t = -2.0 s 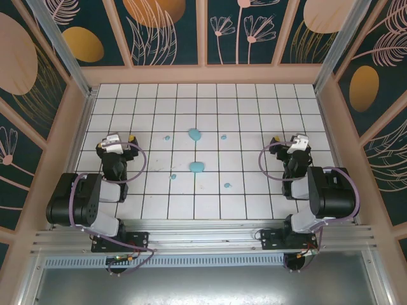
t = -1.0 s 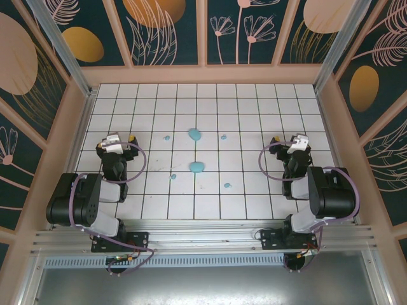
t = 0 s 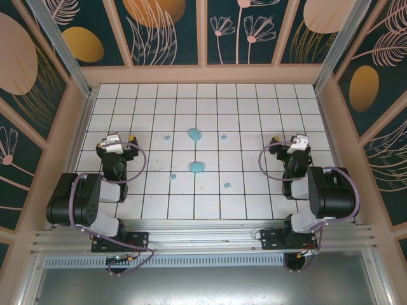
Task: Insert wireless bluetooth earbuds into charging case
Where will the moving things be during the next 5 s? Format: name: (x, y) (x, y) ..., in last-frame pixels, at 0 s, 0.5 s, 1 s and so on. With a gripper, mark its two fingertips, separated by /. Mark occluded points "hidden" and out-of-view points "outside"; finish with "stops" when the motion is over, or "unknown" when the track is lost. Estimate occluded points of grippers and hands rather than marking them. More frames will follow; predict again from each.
light blue charging case: (196, 167) (196, 167) (196, 167) (196, 167) (196, 167) (196, 166) (197, 161) (195, 151) (195, 157) (195, 160) (195, 160)
robot's left gripper: (107, 140)/(130, 135) (103, 132)/(125, 125) (131, 133)/(152, 133) (143, 147)/(163, 149) (143, 148)/(163, 150) (139, 143)/(159, 150) (161, 149)/(172, 167) (179, 147)/(184, 165) (189, 152)/(192, 165) (190, 153)/(193, 167) (191, 156)/(193, 167)
robot's right gripper: (277, 137)/(299, 140) (261, 121)/(283, 119) (201, 150)/(212, 139) (193, 172)/(199, 158) (194, 173)/(198, 160) (195, 170)/(197, 164) (196, 165)/(198, 158) (194, 158)/(196, 149) (195, 163)/(196, 155) stops

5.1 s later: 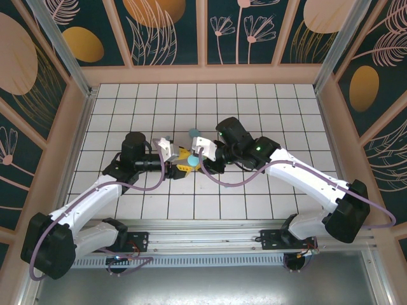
robot's left gripper: (191, 156)/(193, 167) (192, 158)/(193, 167) (192, 159)/(193, 165) (190, 159)/(191, 165) (190, 158)/(191, 164) (190, 158)/(191, 163) stops
robot's right gripper: (195, 165)/(196, 157) (195, 165)/(196, 157) (195, 168)/(196, 153) (196, 164)/(200, 148) (200, 153)/(205, 140) (201, 157)/(205, 143) (197, 166)/(200, 150) (199, 157)/(200, 149) (198, 157)/(200, 146) (197, 145)/(200, 133) (197, 144)/(202, 132)

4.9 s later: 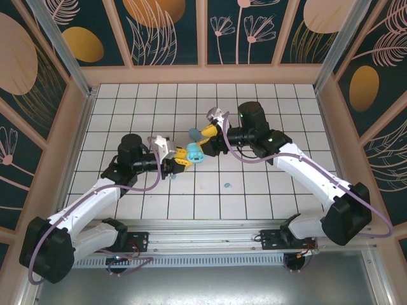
light blue earbud: (227, 186) (227, 186) (227, 186) (227, 186) (227, 186) (224, 188) (222, 191) (221, 195) (219, 198) hidden hidden
robot's right gripper: (197, 144)/(201, 132) (199, 144)/(203, 131) (208, 135)/(217, 126) (226, 165)/(235, 164) (234, 181)/(237, 181) (231, 181)/(233, 181) (223, 186)/(225, 186) (224, 192)/(226, 192) (224, 190)/(228, 190) (214, 190)/(221, 186) (213, 196)/(219, 192)

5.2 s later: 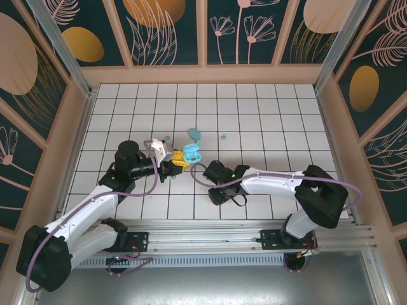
robot's right gripper: (212, 198)/(218, 194) (214, 198)/(217, 196) (220, 182)/(222, 181) (211, 154)/(213, 153) (197, 153)/(199, 152) (195, 152)/(197, 152) (195, 153)/(196, 152) (194, 152)/(196, 150) (193, 152)/(197, 149) (194, 148)/(200, 144) (220, 132)/(226, 132)

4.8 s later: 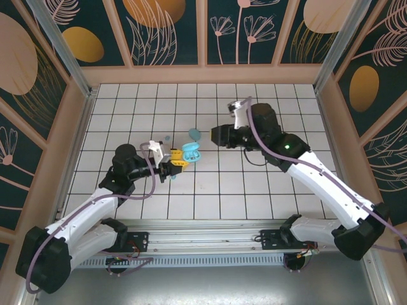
light blue charging case: (191, 152) (188, 152) (184, 152) (182, 153) (181, 154) (180, 154) (179, 155) (180, 155) (181, 155) (182, 155) (186, 151)
light blue earbud: (194, 156) (191, 156) (188, 156) (186, 157) (185, 157) (184, 158) (184, 159) (185, 159) (185, 159) (186, 159) (190, 155)
robot's left gripper: (187, 156)/(188, 160) (184, 156)/(185, 161) (180, 157)/(182, 161) (177, 158)/(179, 162) (176, 159)/(178, 163) (176, 159)/(178, 164) (175, 160)/(177, 164) (175, 160)/(177, 164) (175, 160)/(177, 164) (178, 160)/(180, 164) (181, 155)/(183, 159)
robot's right gripper: (209, 131)/(216, 129) (221, 149)/(227, 151) (199, 159)/(203, 161) (172, 166)/(176, 168) (170, 172)/(175, 174) (169, 175)/(174, 177) (167, 175)/(172, 177) (168, 176)/(172, 177) (178, 171)/(181, 171) (212, 164)/(214, 165) (230, 165)/(233, 166)

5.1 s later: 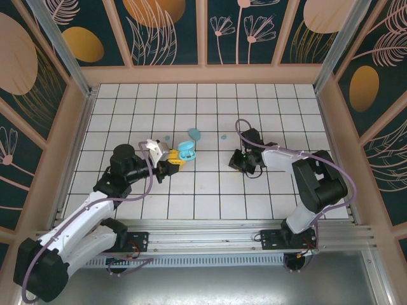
light blue charging case: (187, 151) (188, 150) (189, 149) (189, 147) (191, 144) (194, 141) (200, 140) (207, 140) (212, 142) (214, 143) (215, 144)
light blue earbud: (190, 154) (191, 154) (192, 153) (193, 151) (195, 148) (198, 145) (203, 144) (210, 144) hidden hidden hidden
robot's left gripper: (182, 155)/(184, 159) (183, 155)/(185, 159) (184, 154)/(186, 158) (185, 153)/(187, 157) (187, 148)/(189, 152) (190, 146)/(192, 149) (196, 144)/(198, 147) (203, 143)/(205, 147) (209, 147)/(211, 151) (210, 149)/(212, 152) (211, 150)/(213, 154)
robot's right gripper: (230, 165)/(233, 166) (231, 163)/(234, 164) (235, 157)/(238, 158) (238, 157)/(241, 158) (245, 154)/(247, 155) (236, 151)/(239, 152) (231, 147)/(234, 148) (221, 142)/(224, 143) (217, 144)/(219, 144) (214, 144)/(217, 144) (212, 146)/(215, 146)

